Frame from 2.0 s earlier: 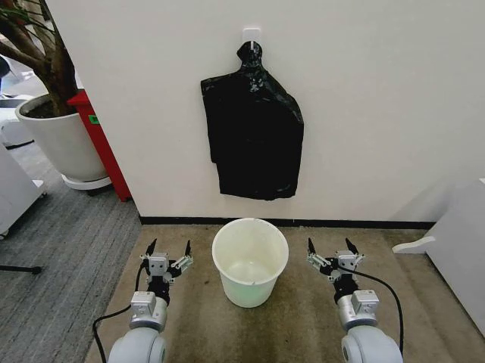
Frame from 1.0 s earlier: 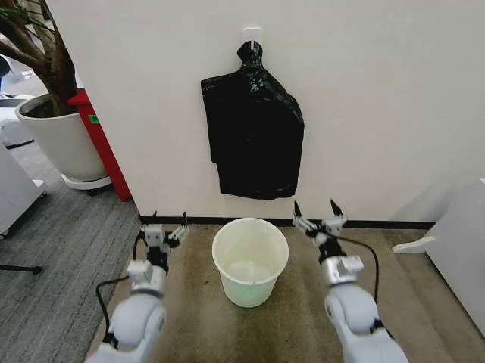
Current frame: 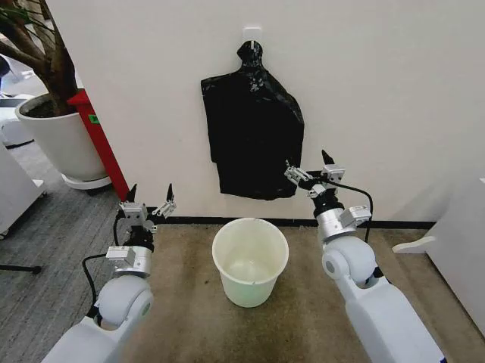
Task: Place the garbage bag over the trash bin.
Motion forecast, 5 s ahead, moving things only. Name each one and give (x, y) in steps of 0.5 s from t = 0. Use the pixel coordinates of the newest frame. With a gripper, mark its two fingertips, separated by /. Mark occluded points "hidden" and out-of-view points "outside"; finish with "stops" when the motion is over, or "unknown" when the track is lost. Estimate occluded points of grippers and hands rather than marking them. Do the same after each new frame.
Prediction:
robot's left gripper: (135, 186)/(167, 185) (136, 191)/(166, 188) (140, 193)/(169, 190) (139, 197)/(169, 193) (140, 198)/(169, 194) (141, 199)/(170, 195) stops
robot's right gripper: (320, 150)/(289, 151) (307, 120)/(278, 119) (282, 92)/(255, 87) (251, 73)/(223, 65) (256, 71)/(228, 63) (262, 81)/(236, 74) (266, 82)/(240, 76) (261, 78)/(235, 71) (262, 79)/(236, 72) (267, 84)/(242, 77) (260, 77)/(243, 72)

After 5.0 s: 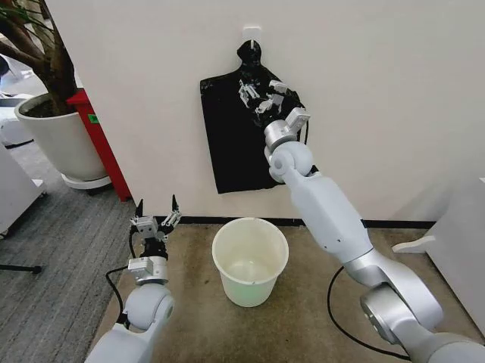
robot's right gripper: (260, 77)/(243, 72) (254, 74)/(251, 73) (250, 76)/(250, 76) (250, 100)/(250, 100) (252, 123)/(252, 123) (258, 108)/(257, 108) (273, 93)/(257, 89) (274, 98)/(246, 91) (270, 83)/(244, 74) (259, 78)/(246, 73) (254, 77)/(254, 77)

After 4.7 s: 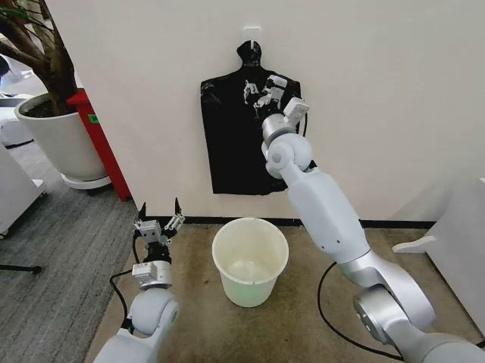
robot's right gripper: (256, 77)/(248, 74) (253, 76)/(253, 76) (253, 94)/(253, 94) (252, 111)/(252, 111) (252, 130)/(252, 130) (252, 143)/(252, 143) (252, 155)/(252, 155) (255, 169)/(254, 169) (256, 180)/(256, 180) (257, 190)/(256, 190) (257, 197)/(257, 197)

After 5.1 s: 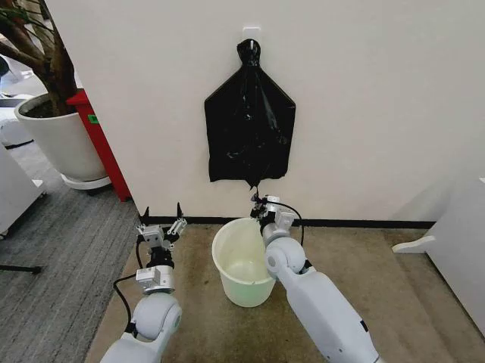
robot's left gripper: (148, 209)/(176, 205) (148, 210)/(176, 206) (153, 211)/(180, 207) (153, 213)/(180, 209) (152, 214)/(180, 210) (152, 214)/(179, 210) (152, 214)/(180, 210) (152, 213)/(179, 209) (151, 212)/(179, 209) (163, 191)/(190, 189) (157, 140)/(185, 141)
robot's right gripper: (257, 198)/(257, 198) (264, 194)/(264, 194) (303, 133)/(286, 133) (278, 99)/(246, 96) (283, 111)/(254, 109) (294, 120)/(264, 120) (306, 116)/(276, 118) (295, 118)/(280, 119) (286, 120)/(286, 120) (273, 117)/(273, 117) (262, 106)/(262, 106)

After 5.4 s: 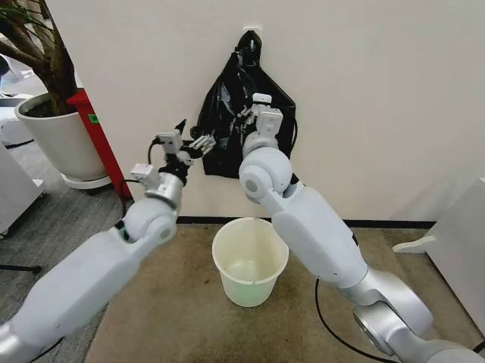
black garbage bag: (245, 118) (246, 119) (247, 119) (249, 119) (248, 120) (243, 130) (242, 140) (244, 147) (243, 169) (243, 189) (255, 189)
robot's left gripper: (186, 121)/(212, 121) (202, 110)/(227, 109) (205, 116)/(230, 116) (225, 115)/(241, 117) (219, 113)/(220, 113) (205, 114)/(205, 114) (197, 129)/(197, 129) (194, 131)/(194, 131) (206, 153)/(206, 153) (210, 160)/(210, 160) (224, 166)/(224, 166)
robot's right gripper: (252, 104)/(252, 104) (249, 105)/(249, 105) (249, 104)/(249, 104) (251, 101)/(251, 101) (253, 105)/(253, 105) (267, 119)/(267, 119) (281, 144)/(281, 144) (294, 131)/(294, 131) (287, 146)/(286, 146) (283, 161)/(283, 160) (290, 167)/(290, 167)

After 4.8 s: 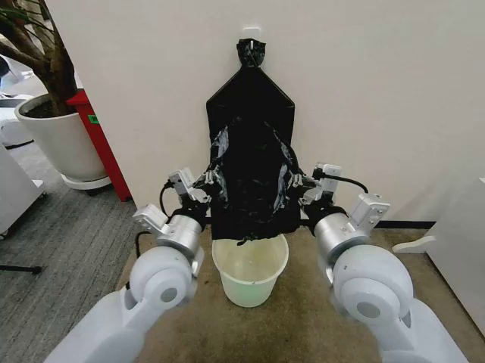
black garbage bag: (253, 185) (253, 195) (249, 209) (247, 234) (244, 253) (243, 258) (242, 264) (242, 268) (242, 265) (240, 258) (240, 256)
robot's left gripper: (218, 161)/(218, 161) (223, 171)/(223, 171) (211, 190)/(211, 190) (205, 222)/(205, 222) (198, 245)/(199, 245) (195, 252)/(195, 252) (193, 252)/(193, 252) (191, 253)/(191, 253) (191, 251)/(191, 251) (189, 242)/(199, 240) (180, 247)/(206, 242)
robot's right gripper: (290, 165)/(290, 165) (287, 176)/(287, 176) (285, 194)/(285, 194) (289, 229)/(289, 229) (288, 255)/(288, 255) (288, 261)/(288, 261) (287, 264)/(287, 264) (287, 260)/(287, 260) (286, 256)/(286, 256) (294, 250)/(285, 249) (308, 244)/(282, 241)

